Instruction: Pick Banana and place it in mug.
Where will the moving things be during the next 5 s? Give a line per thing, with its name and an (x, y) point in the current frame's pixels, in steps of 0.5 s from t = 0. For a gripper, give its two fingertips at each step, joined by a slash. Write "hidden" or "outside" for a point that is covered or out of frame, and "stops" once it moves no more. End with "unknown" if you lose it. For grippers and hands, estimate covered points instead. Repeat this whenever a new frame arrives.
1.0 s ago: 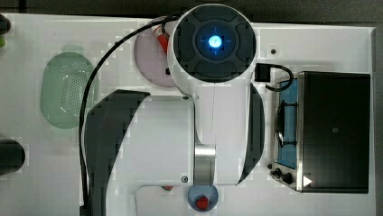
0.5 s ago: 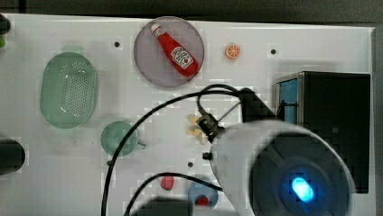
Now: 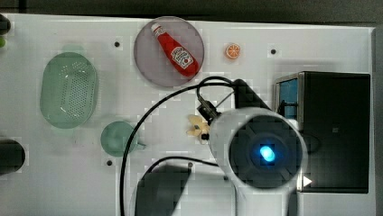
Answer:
peeled yellow toy banana: (199, 129) hidden hidden (199, 129) hidden hidden hidden (179, 141) (159, 143) (128, 145) (124, 141)
gripper: (237, 145)/(211, 116) (220, 141)/(195, 128) (218, 131)/(193, 127) (217, 138)/(194, 137) (208, 131)/(198, 130) (212, 130)/(201, 129) (220, 135)/(206, 134) (198, 141)/(183, 140) (128, 159)/(115, 157) (118, 150)/(107, 147) (120, 145)/(106, 140)

